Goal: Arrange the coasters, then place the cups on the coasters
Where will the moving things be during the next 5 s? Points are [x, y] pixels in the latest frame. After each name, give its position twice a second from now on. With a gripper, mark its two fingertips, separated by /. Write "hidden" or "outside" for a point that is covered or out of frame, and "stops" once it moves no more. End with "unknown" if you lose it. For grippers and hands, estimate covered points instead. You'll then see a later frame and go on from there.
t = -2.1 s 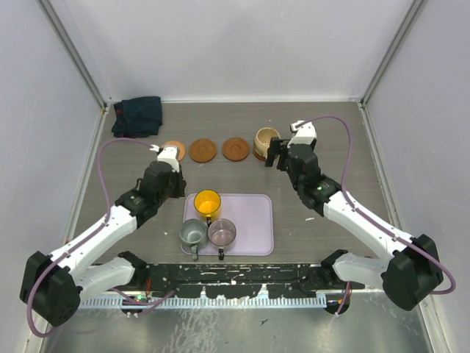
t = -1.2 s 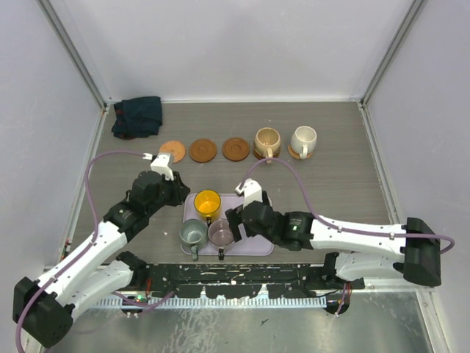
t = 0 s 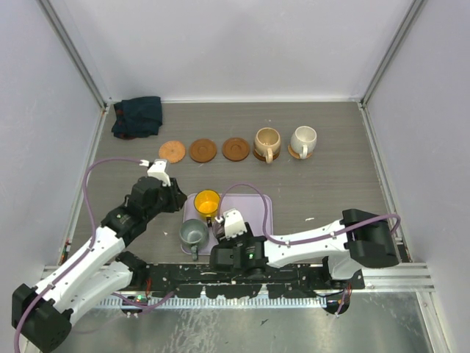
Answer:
purple mug: [224, 233] [224, 233] [225, 230] [228, 223] [243, 197] [240, 151] hidden hidden [236, 142] stops
robot's right gripper: [231, 247]/[245, 241] [232, 249]/[245, 243] [232, 245]/[239, 241] [235, 242]/[239, 240] [250, 214]/[255, 213] [247, 172]/[251, 170] [238, 147]/[242, 146] [239, 152]/[243, 151] [238, 155]/[242, 154] [236, 154]/[240, 153] [234, 153]/[238, 153]

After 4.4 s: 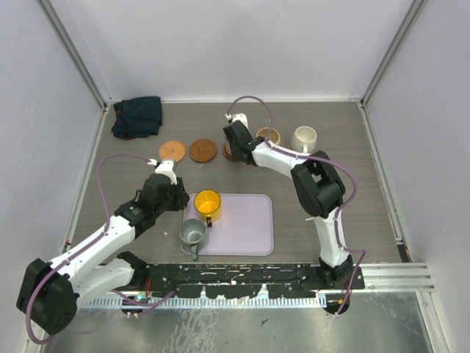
robot's left gripper: [181, 197]/[188, 197] [182, 197]/[188, 197] [182, 197]/[189, 197] [182, 197]/[189, 197] [182, 197]/[189, 197] [182, 197]/[189, 197] [180, 199]/[190, 200] [185, 211]/[201, 214] [193, 213]/[210, 218] [199, 214]/[216, 219] [201, 215]/[215, 220]
robot's right gripper: [237, 154]/[241, 153] [234, 153]/[237, 153] [236, 154]/[240, 153] [233, 157]/[243, 156] [227, 162]/[238, 160] [228, 169]/[244, 166] [225, 165]/[246, 161] [242, 164]/[264, 161] [241, 171]/[264, 169] stops

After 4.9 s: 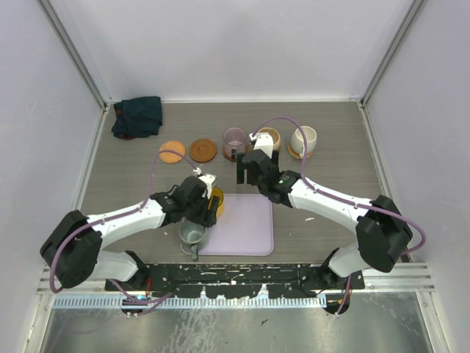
yellow mug: [211, 203] [214, 199] [214, 199] [206, 184] [204, 166] [203, 147] [198, 140] [198, 142] stops
robot's left gripper: [201, 215]/[215, 221] [205, 212]/[212, 215] [206, 211]/[209, 213] [199, 199]/[203, 200] [200, 181]/[203, 182] [198, 157]/[202, 158] [195, 152]/[198, 152] [197, 153]/[201, 153] [199, 155]/[202, 155] stops
robot's right gripper: [241, 171]/[263, 169] [240, 172]/[262, 170] [238, 172]/[260, 170] [240, 174]/[262, 173] [248, 185]/[269, 183] [259, 203]/[279, 202] [262, 210]/[274, 210] [263, 213]/[269, 213] [262, 214]/[267, 214] stops

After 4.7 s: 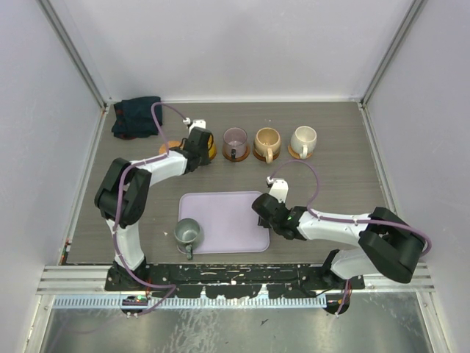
robot's left gripper: [201, 158]/[204, 158] [199, 158]/[202, 157] [200, 156]/[203, 156] [200, 156]/[203, 156] [200, 157]/[203, 157] [199, 158]/[204, 158] [194, 157]/[206, 157] [183, 157]/[197, 156] [174, 175]/[190, 175] [166, 212]/[182, 213] [169, 234]/[187, 236]
robot's right gripper: [261, 217]/[267, 217] [260, 217]/[267, 217] [260, 216]/[266, 216] [260, 216]/[266, 216] [260, 216]/[266, 216] [259, 216]/[266, 216] [259, 215]/[266, 216] [257, 220]/[262, 220] [254, 224]/[277, 226] [271, 209]/[297, 213] [270, 209]/[296, 212]

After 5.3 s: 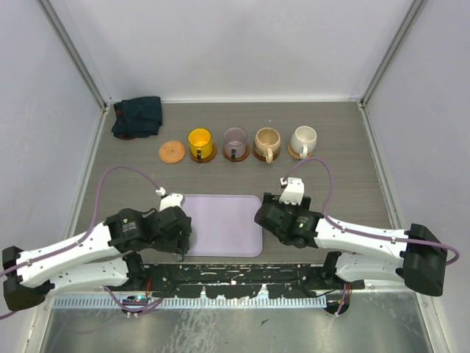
grey-green mug: [181, 236] hidden hidden hidden [195, 206] [187, 191] [174, 166] [162, 145] [167, 144] stops
robot's left gripper: [170, 244]/[188, 246] [173, 253]/[189, 256] [177, 252]/[188, 253] [183, 251]/[186, 251] [188, 233]/[192, 234] [171, 202]/[175, 202] [162, 184]/[166, 183] [163, 161]/[166, 160] [168, 158]/[171, 158] stops
robot's right gripper: [268, 209]/[294, 211] [267, 210]/[292, 213] [267, 214]/[292, 216] [266, 214]/[291, 216] [267, 215]/[292, 218] [266, 216]/[291, 218] [267, 215]/[292, 217] [280, 202]/[305, 207] [284, 198]/[309, 204] [283, 200]/[307, 205] [281, 200]/[305, 205]

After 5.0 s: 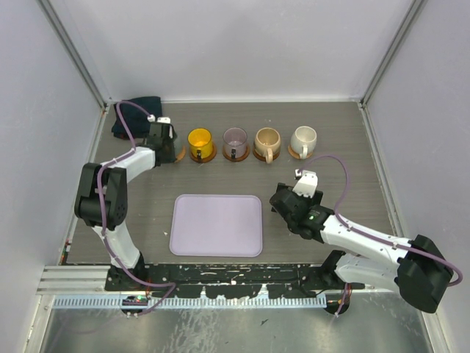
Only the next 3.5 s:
robot's left gripper: [168, 158]/[171, 158] [166, 159]/[174, 159] [165, 158]/[175, 157] [160, 159]/[171, 158] [159, 161]/[169, 160] [158, 161]/[170, 160] [148, 147]/[171, 144] [134, 163]/[160, 155]
robot's right gripper: [281, 200]/[305, 205] [280, 201]/[304, 206] [279, 201]/[304, 206] [278, 201]/[303, 206] [278, 202]/[303, 207] [278, 202]/[303, 207] [287, 190]/[312, 196] [322, 170]/[346, 185]

